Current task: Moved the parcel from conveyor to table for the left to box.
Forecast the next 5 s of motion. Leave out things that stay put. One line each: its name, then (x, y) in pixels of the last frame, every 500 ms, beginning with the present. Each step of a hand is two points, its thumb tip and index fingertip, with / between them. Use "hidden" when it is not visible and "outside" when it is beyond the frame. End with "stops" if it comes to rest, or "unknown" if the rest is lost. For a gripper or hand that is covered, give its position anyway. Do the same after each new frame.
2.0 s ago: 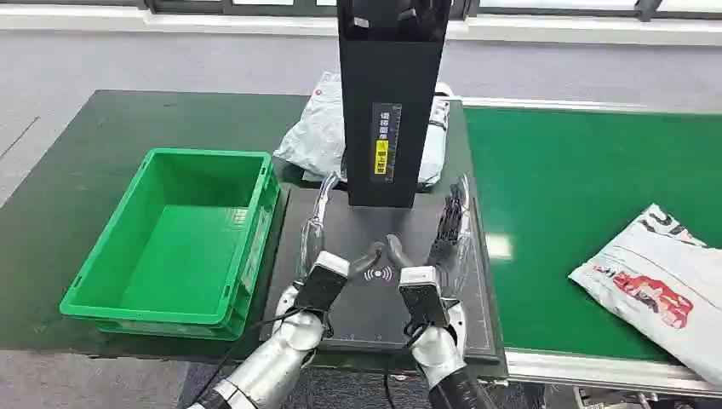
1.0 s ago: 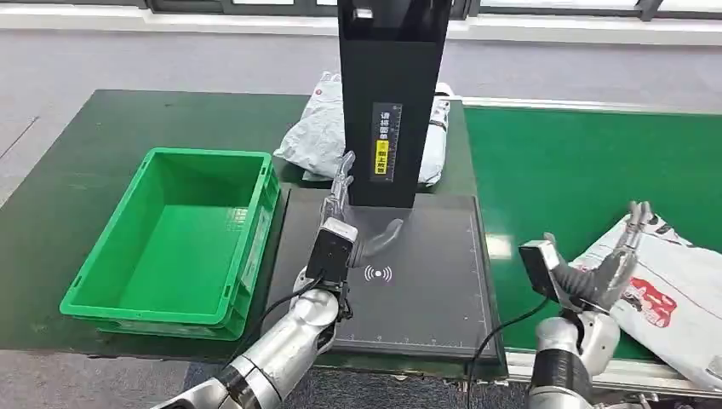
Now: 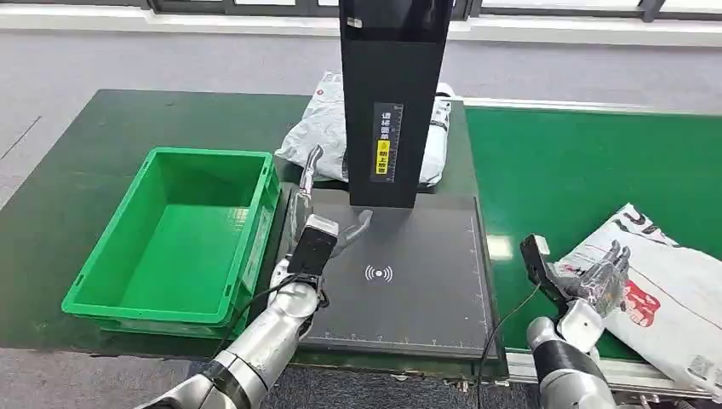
white parcel with red and black print: (648, 290) (643, 291) (639, 293) (634, 294) (609, 282) (482, 234) (410, 242) (378, 264) (380, 269) (388, 275) (385, 265)
white parcel with faded red mark: hidden hidden hidden hidden hidden (719, 212) (717, 214) (714, 217) (712, 221) (710, 226) (708, 230)
left robot hand: (369, 211)/(318, 147) (364, 211)/(314, 148) (360, 211)/(310, 150) (355, 211)/(306, 151) (342, 217)/(294, 151) (329, 204)/(279, 142) (318, 193)/(266, 132) (312, 207)/(261, 143) (326, 252)/(287, 184) (359, 279)/(342, 226) (356, 265)/(353, 236)
right robot hand: (557, 269)/(620, 243) (562, 279)/(613, 258) (567, 290)/(605, 274) (572, 301)/(598, 289) (551, 285)/(578, 271) (454, 234)/(478, 220) (365, 261)/(383, 240) (343, 288)/(367, 239) (399, 265)/(459, 199) (450, 246)/(528, 192) (454, 246)/(531, 194)

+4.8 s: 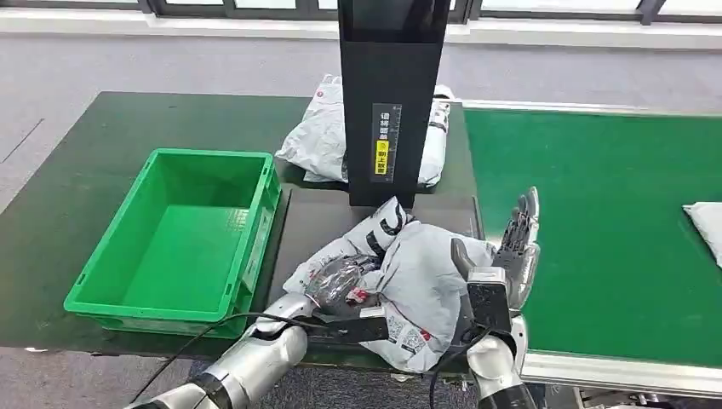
white parcel with red and black print: (395, 280) (370, 243) (209, 149) (102, 198) (120, 217) (128, 220) (125, 223) stops
white parcel with faded red mark: (708, 229) (706, 232) (704, 235) (702, 240) (700, 243) (699, 247) (697, 251) (694, 255) (690, 260) (686, 262) (682, 264)
left robot hand: (372, 288)/(373, 260) (332, 229)/(322, 200) (196, 147)/(175, 115) (83, 184)/(47, 156) (124, 217)/(83, 170) (139, 226)/(106, 170) (152, 196)/(78, 154) (235, 202)/(167, 153) (335, 219)/(289, 156) (354, 225)/(306, 166) (356, 227)/(304, 173)
right robot hand: (456, 240)/(532, 189) (451, 255)/(528, 202) (457, 263)/(535, 214) (461, 267)/(539, 218) (460, 266)/(537, 216) (460, 266)/(537, 216) (458, 260)/(530, 212) (447, 248)/(513, 200) (433, 235)/(494, 186) (419, 248)/(480, 196) (409, 254)/(470, 203)

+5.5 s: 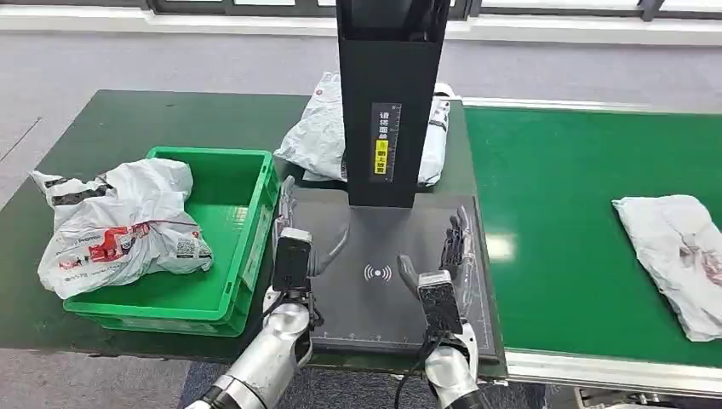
white parcel with faded red mark: (678, 264) (672, 264) (667, 264) (662, 264) (657, 264) (652, 264) (646, 264) (641, 263) (634, 263) (624, 265) (614, 268)
right robot hand: (402, 256)/(461, 207) (402, 253)/(461, 204) (402, 253)/(461, 204) (439, 256)/(506, 213) (502, 261)/(581, 227) (564, 267)/(657, 242) (565, 276)/(646, 246) (573, 312)/(639, 285) (573, 313)/(636, 286) (578, 314)/(628, 290) (584, 315)/(619, 295)

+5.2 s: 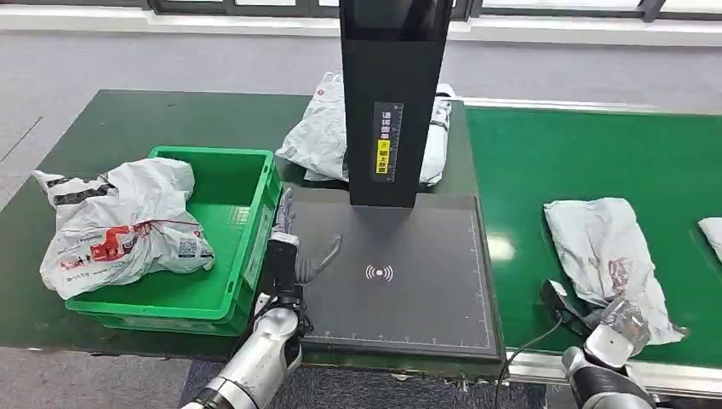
white parcel with red and black print: (122, 226) (122, 226) (122, 226) (122, 226) (125, 226) (131, 227) (135, 228) (126, 230) (122, 232) (115, 236) (102, 247)
white parcel with faded red mark: (609, 269) (493, 239) (375, 245) (338, 272) (343, 278) (353, 291) (353, 288) (314, 228) (254, 174) (165, 191) (145, 219)
white parcel with red truck print: (713, 236) (711, 240) (709, 244) (706, 248) (704, 253) (702, 262) (700, 269) (698, 271) (696, 274) (692, 281) (689, 284)
left robot hand: (340, 236)/(290, 189) (326, 233)/(273, 182) (317, 228)/(261, 176) (315, 226)/(258, 172) (321, 236)/(277, 189) (338, 265)/(328, 231) (346, 277)/(359, 254) (315, 223)/(314, 196) (259, 173)/(250, 143) (184, 184)/(153, 156) (163, 211)/(137, 182)
right robot hand: (587, 315)/(615, 297) (475, 282)/(497, 262) (368, 289)/(378, 268) (331, 331)/(336, 275) (355, 323)/(374, 247) (403, 282)/(451, 218) (442, 252)/(514, 197) (450, 265)/(523, 210) (455, 269)/(530, 215) (457, 268)/(531, 214) (452, 270)/(524, 214)

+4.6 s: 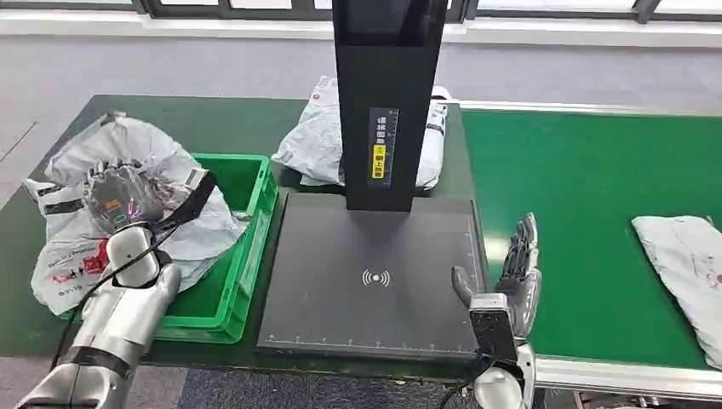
white parcel with red and black print: (113, 237) (99, 250) stops
white parcel with faded red mark: (147, 198) (144, 224) (156, 225) (160, 225) stops
white parcel with red truck print: (692, 282) (688, 285) (684, 287) (680, 288) (675, 288) (671, 289) (666, 289) (660, 289) (654, 289) (648, 290) (641, 292)
left robot hand: (169, 189)/(133, 162) (161, 217)/(138, 188) (117, 187)/(64, 138) (168, 173)/(105, 124) (255, 194)/(199, 146) (322, 230)/(277, 176) (349, 246)/(309, 190) (350, 248)/(310, 193) (351, 250)/(311, 196) (349, 249)/(309, 197) (345, 247)/(305, 195)
right robot hand: (457, 268)/(531, 214) (451, 270)/(522, 215) (453, 269)/(524, 218) (443, 266)/(508, 214) (426, 262)/(484, 209) (409, 261)/(464, 207) (439, 269)/(497, 219) (500, 283)/(566, 242) (560, 298)/(636, 265) (585, 309)/(654, 283) (585, 318)/(639, 297)

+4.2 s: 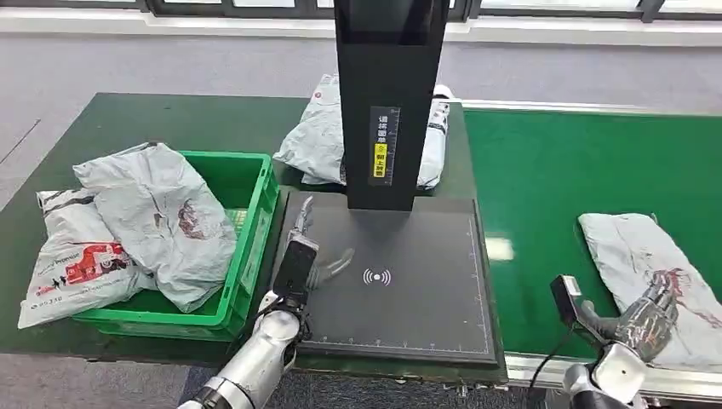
white parcel with red truck print: (652, 289) (645, 291) (638, 293) (631, 295) (542, 250) (455, 220) (384, 247) (368, 265) (352, 284) (349, 299) (357, 304)
left robot hand: (351, 251)/(311, 198) (347, 249)/(308, 196) (344, 246)/(304, 195) (341, 244)/(300, 193) (330, 245)/(286, 194) (321, 245)/(274, 194) (319, 244)/(272, 193) (326, 257)/(284, 203) (332, 270)/(296, 213) (344, 283)/(328, 231) (360, 287)/(364, 262)
right robot hand: (584, 304)/(663, 275) (585, 313)/(648, 289) (585, 322)/(633, 303) (585, 331)/(618, 317) (538, 288)/(561, 276) (478, 259)/(490, 246) (392, 280)/(401, 256) (415, 273)/(445, 236) (439, 266)/(489, 216) (444, 262)/(502, 205) (431, 266)/(482, 210)

